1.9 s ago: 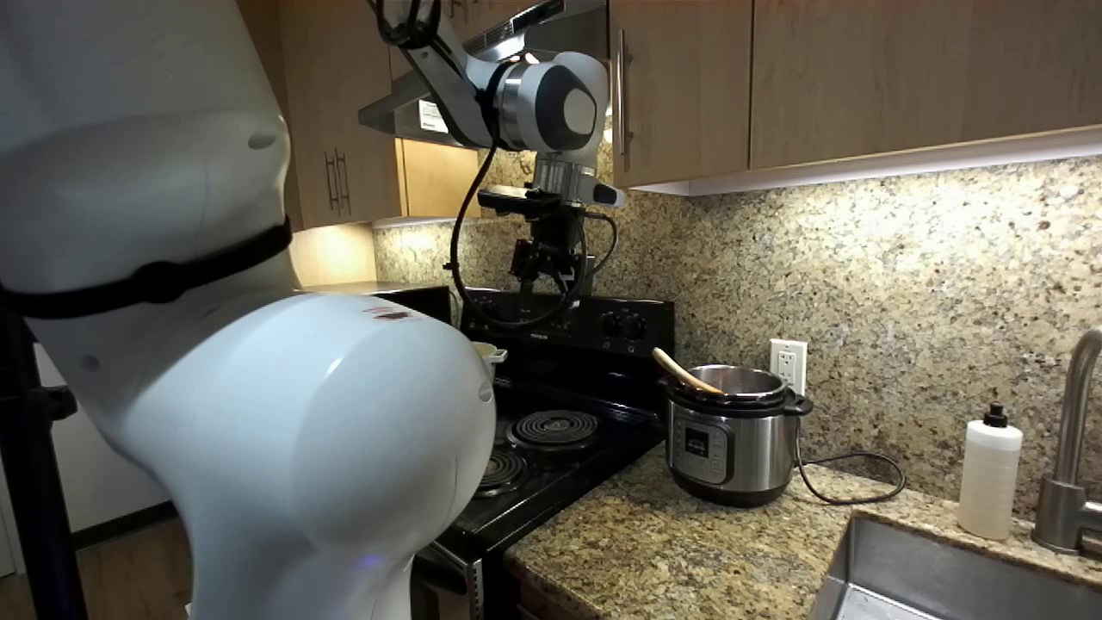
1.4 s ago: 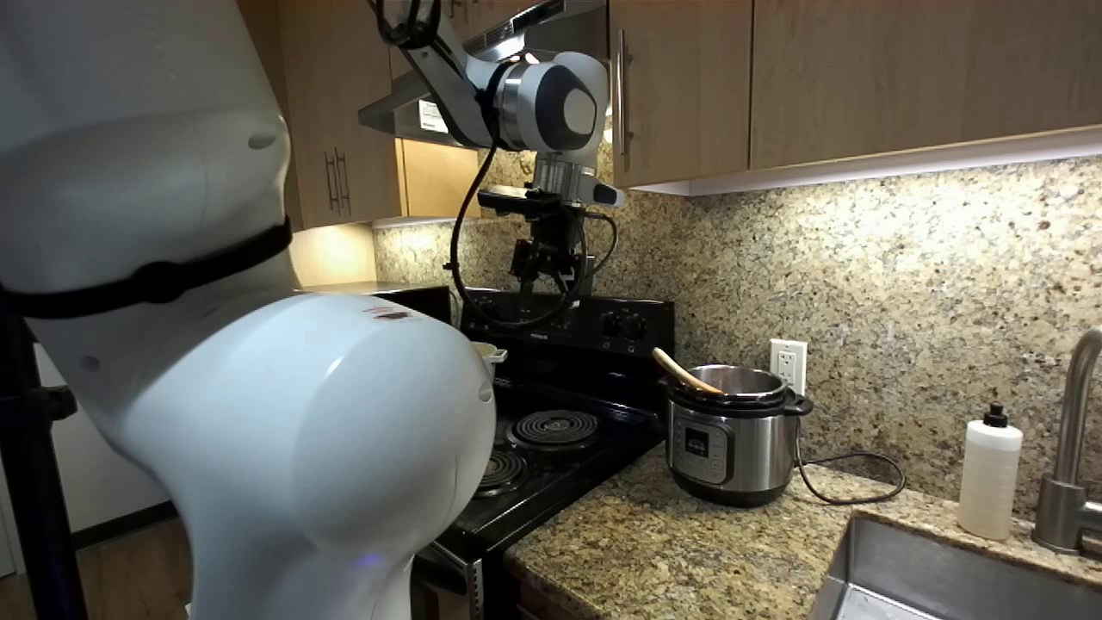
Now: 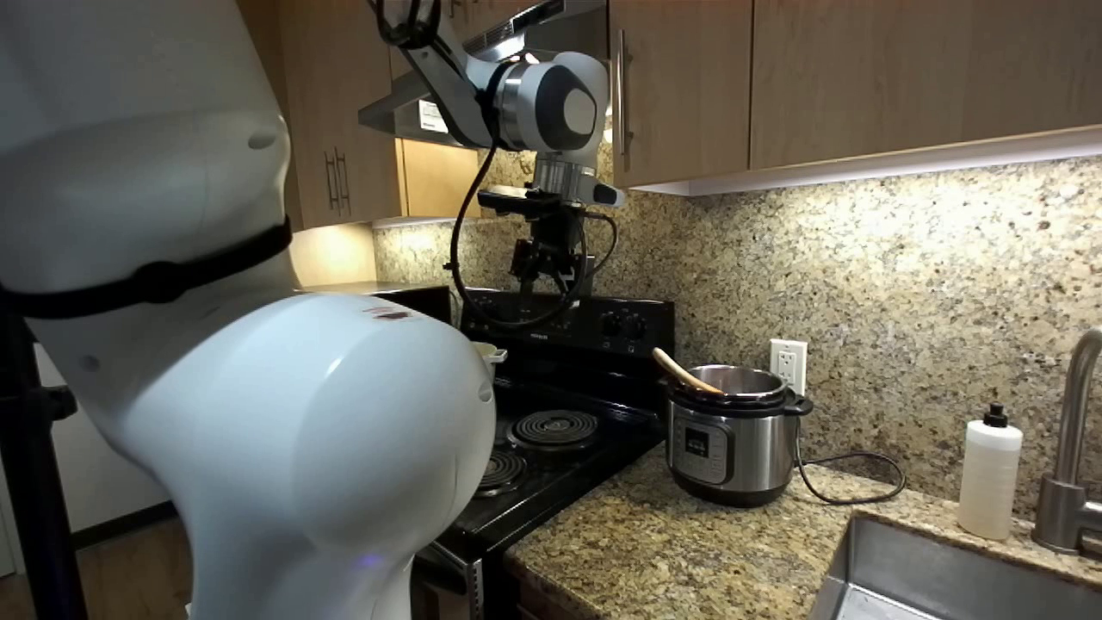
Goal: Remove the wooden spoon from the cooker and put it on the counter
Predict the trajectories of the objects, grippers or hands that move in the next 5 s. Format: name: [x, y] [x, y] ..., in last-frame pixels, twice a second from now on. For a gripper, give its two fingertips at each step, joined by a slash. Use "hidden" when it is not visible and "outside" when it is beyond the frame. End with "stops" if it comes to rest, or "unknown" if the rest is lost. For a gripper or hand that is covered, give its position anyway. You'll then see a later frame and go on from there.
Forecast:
gripper: [564, 324]/[527, 308] [564, 324]/[527, 308] [564, 324]/[527, 308] [564, 324]/[527, 308] [564, 323]/[528, 308] [594, 356]/[566, 337] [615, 385]/[592, 364] [624, 384]/[600, 365] [647, 356]/[616, 347] [658, 360]/[626, 356] [674, 369]/[643, 366]

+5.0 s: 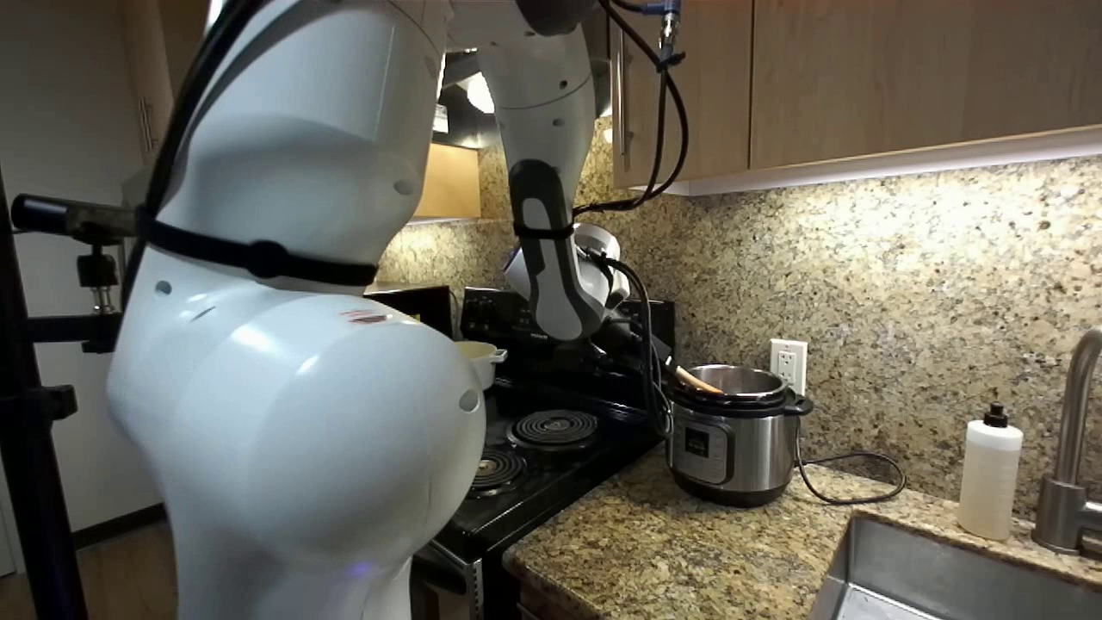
wooden spoon: [704, 387] [704, 387] [704, 387] [705, 387] [706, 387] [703, 385] [678, 371] [665, 359] [663, 339] [658, 343] [648, 391]
gripper: [674, 369]/[643, 366] [676, 370]/[645, 366] [678, 366]/[648, 362] [674, 367]/[656, 364] [679, 365]/[671, 363] [674, 361]/[666, 361] [639, 341]/[632, 341] [609, 335]/[604, 336] [602, 313]/[598, 314] [597, 307]/[593, 308] [584, 353]/[581, 354]

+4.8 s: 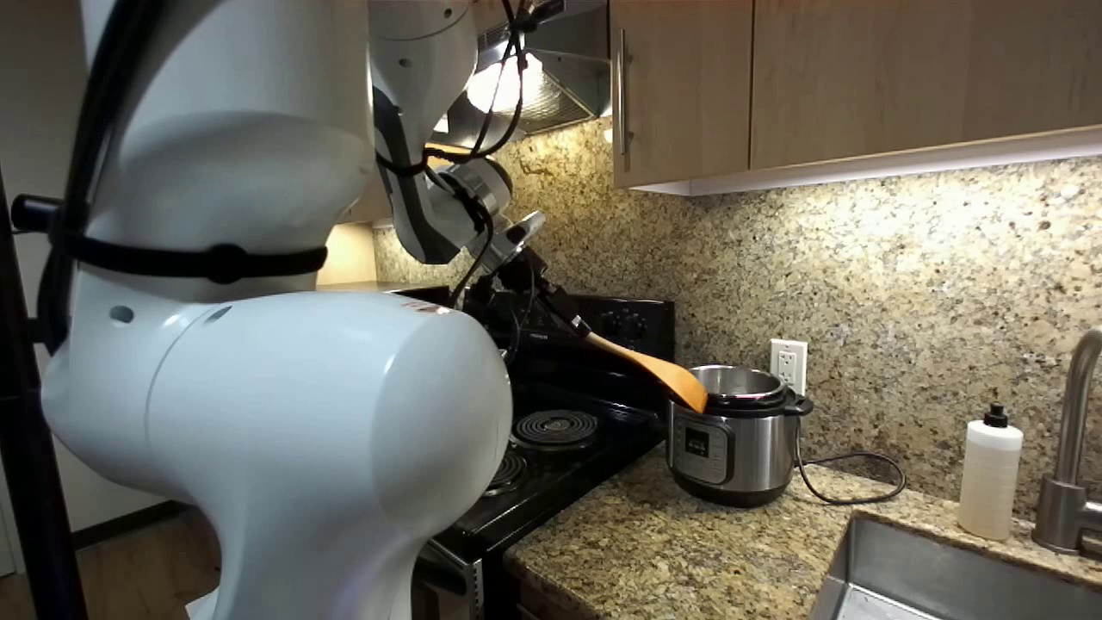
wooden spoon: [651, 365] [648, 426] [655, 468] [663, 498] [689, 499] [695, 498] [672, 505] [631, 524] [611, 532] stops
gripper: [588, 333]/[585, 334] [581, 376]/[579, 376] [589, 407]/[587, 407] [592, 439]/[588, 438] [616, 441]/[611, 442] [643, 473]/[636, 474] [611, 497]/[603, 497] [575, 511]/[568, 510] [564, 514]/[560, 512] [551, 487]/[536, 472] [562, 452]/[521, 431]

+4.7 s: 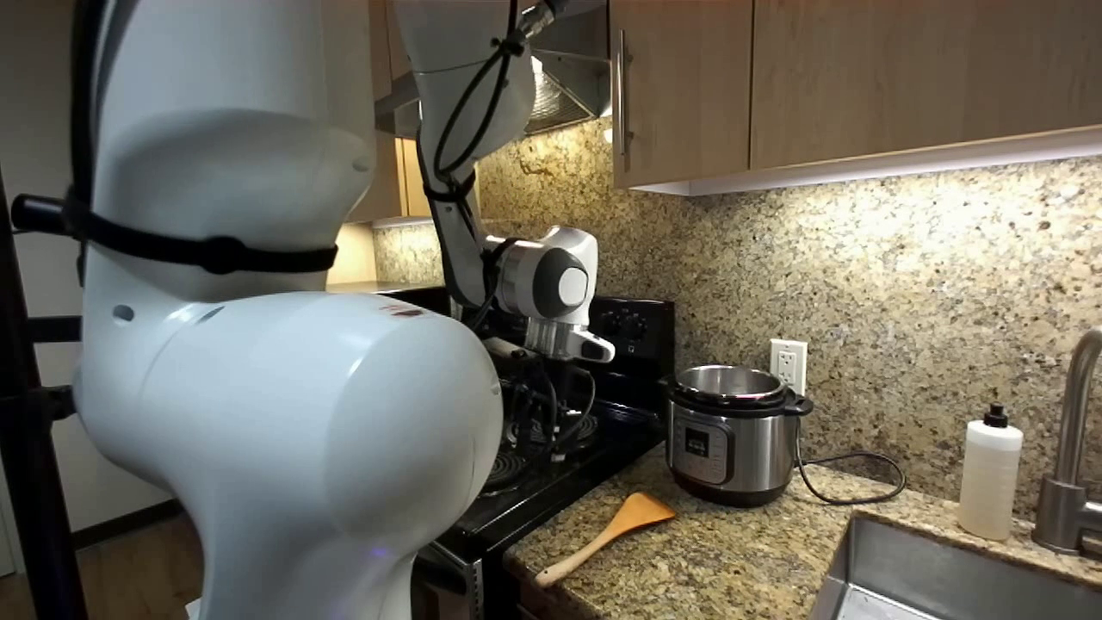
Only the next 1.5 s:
gripper: [550, 475]/[524, 455] [580, 420]/[532, 405] [587, 392]/[529, 377] [590, 379]/[528, 362]

